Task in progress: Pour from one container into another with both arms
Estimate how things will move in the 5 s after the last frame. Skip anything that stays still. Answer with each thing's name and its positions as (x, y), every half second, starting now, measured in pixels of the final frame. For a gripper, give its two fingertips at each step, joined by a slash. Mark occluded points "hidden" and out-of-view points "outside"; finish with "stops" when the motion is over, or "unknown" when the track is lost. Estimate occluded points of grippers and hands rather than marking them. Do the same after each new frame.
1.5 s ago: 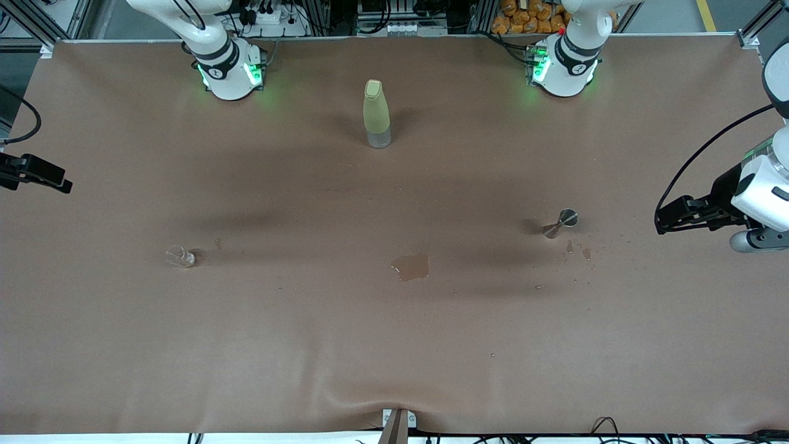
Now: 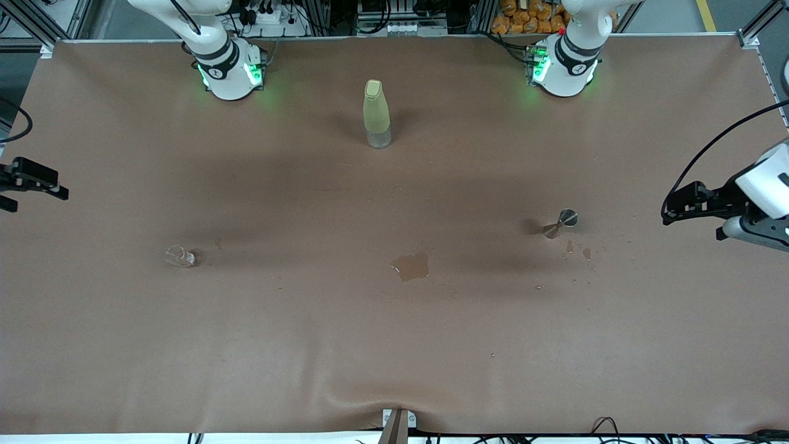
small clear glass: (180, 257) (180, 257) (180, 257) (180, 257) (180, 257) (180, 257) (180, 257) (180, 257) (182, 257) (190, 263) (208, 277)
robot's left gripper: (665, 222)/(714, 235) (671, 217)/(710, 249) (659, 223)/(679, 267) (627, 216)/(629, 258) (610, 216)/(605, 252) (596, 209)/(589, 241) (574, 209)/(568, 240) (563, 208)/(557, 238) (557, 214)/(553, 235) (556, 225)/(555, 232) (558, 234)/(557, 241)
robot's right gripper: (18, 207)/(65, 196) (60, 239)/(93, 215) (97, 258)/(116, 226) (128, 257)/(139, 224) (145, 262)/(158, 230) (171, 268)/(182, 237) (175, 270)/(185, 239) (179, 268)/(188, 246) (184, 265)/(190, 249) (188, 271)/(194, 254) (209, 287)/(213, 269)

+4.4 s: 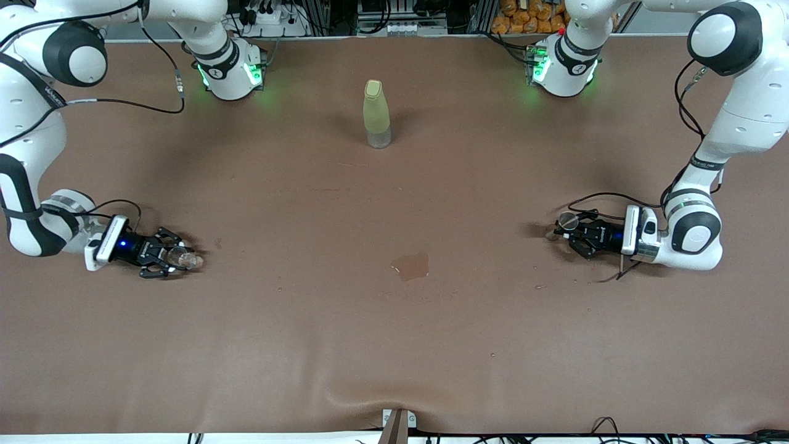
small clear glass: (187, 260) (205, 275) (225, 285) (240, 284) (257, 267) (284, 244) (303, 230) (320, 217) (325, 210) (327, 205) (329, 202)
metal jigger: (562, 226) (563, 235) (544, 248) (485, 259) (403, 256) (361, 246) (346, 240) (337, 235) stops
robot's left gripper: (555, 223)/(554, 231) (560, 232)/(559, 239) (539, 250)/(538, 257) (476, 261)/(476, 270) (395, 256)/(396, 265) (356, 246)/(356, 254) (339, 235)/(339, 243) (336, 234)/(337, 242) stops
robot's right gripper: (185, 269)/(192, 252) (206, 286)/(210, 267) (234, 296)/(238, 276) (243, 297)/(247, 277) (262, 273)/(268, 253) (291, 254)/(297, 234) (308, 245)/(316, 225) (332, 230)/(338, 210) (331, 217)/(338, 197) (335, 214)/(341, 196) (338, 211)/(345, 193)

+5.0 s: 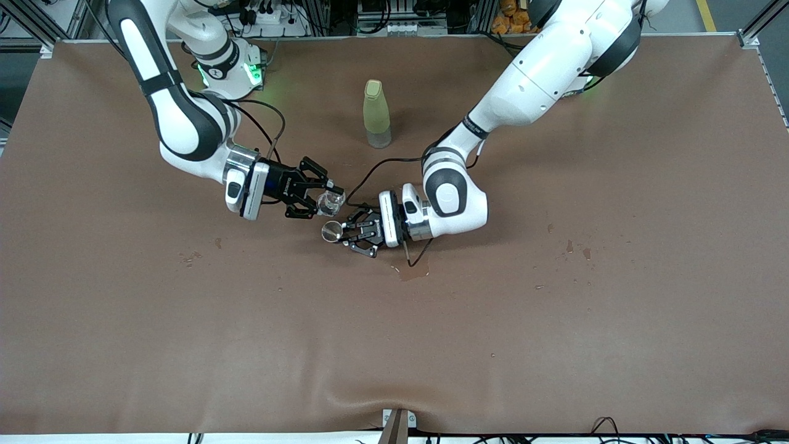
small clear glass: (329, 202) (330, 203) (331, 208) (331, 212) (332, 214) (332, 215) (333, 215) (335, 213) stops
robot's right gripper: (338, 211)/(345, 193) (338, 212)/(344, 195) (339, 212)/(344, 197) (341, 219)/(347, 205) (341, 219)/(347, 207) (342, 218)/(347, 208) (342, 217)/(347, 209) (344, 216)/(347, 210) (345, 216)/(347, 213) (347, 217)/(348, 218) (348, 218)/(348, 220)

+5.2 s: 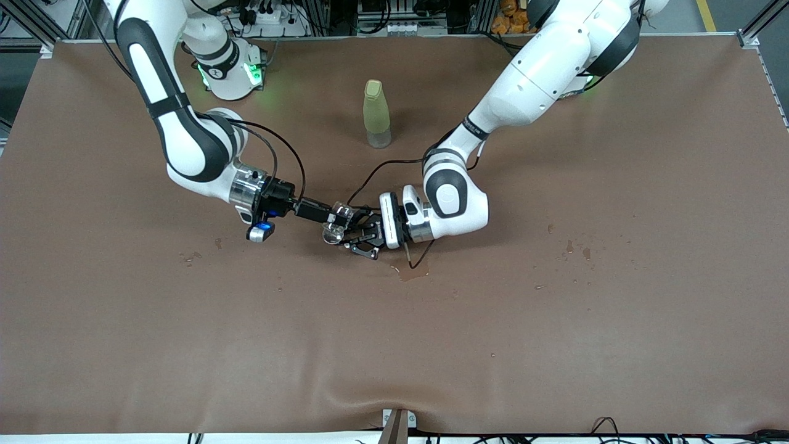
small clear glass: (339, 220) (308, 224) (236, 223) (194, 226) (176, 233) (159, 240) (170, 243) stops
metal jigger: (334, 234) (336, 239) (353, 253) (400, 260) (458, 259) (516, 258) (567, 231) (586, 221) stops
robot's left gripper: (333, 235)/(334, 242) (333, 236)/(334, 244) (352, 257)/(354, 265) (384, 266)/(386, 274) (456, 273)/(457, 281) (511, 256)/(510, 264) (561, 230)/(560, 237) (580, 220)/(580, 227) stops
robot's right gripper: (349, 219)/(348, 222) (328, 223)/(329, 223) (249, 227)/(249, 217) (181, 239)/(184, 222) (164, 246)/(172, 229) (163, 251)/(170, 235) (170, 252)/(177, 236) (166, 257)/(176, 233) (158, 259)/(168, 226) (133, 269)/(135, 234) (117, 256)/(126, 223)

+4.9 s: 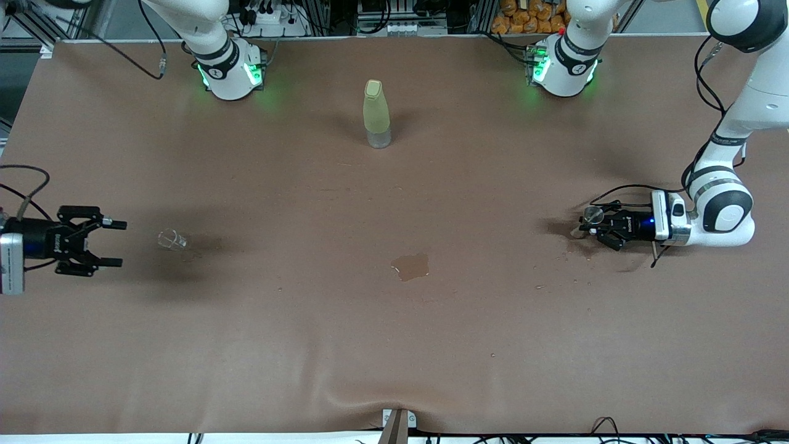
robot's left gripper: (579, 220)/(580, 227) (578, 222)/(578, 229) (578, 222)/(579, 231) (580, 218)/(581, 238) (602, 218)/(603, 247) (641, 226)/(642, 257) (684, 228)/(685, 261) (674, 230)/(680, 273) (662, 239)/(681, 282) (671, 244)/(708, 275) (666, 256)/(713, 263)
robot's right gripper: (123, 262)/(127, 228) (112, 237)/(135, 213) (56, 206)/(97, 193) (3, 180)/(52, 185) outside/(46, 180) (15, 192)/(62, 199) (28, 207)/(74, 213) (19, 205)/(65, 212) (20, 205)/(67, 211) (28, 200)/(73, 207) (32, 200)/(77, 206)

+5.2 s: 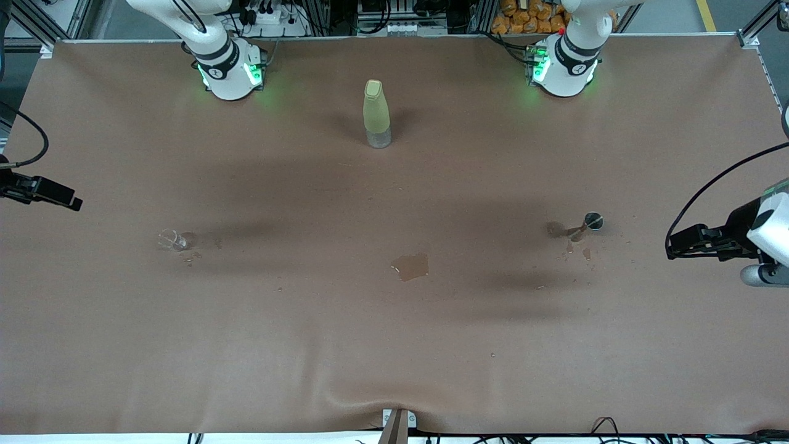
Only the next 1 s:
robot's left gripper: (669, 255)/(716, 257) (686, 249)/(732, 247) (661, 238)/(709, 235)
robot's right gripper: (33, 199)/(78, 206) (21, 196)/(68, 201) (13, 179)/(64, 180)

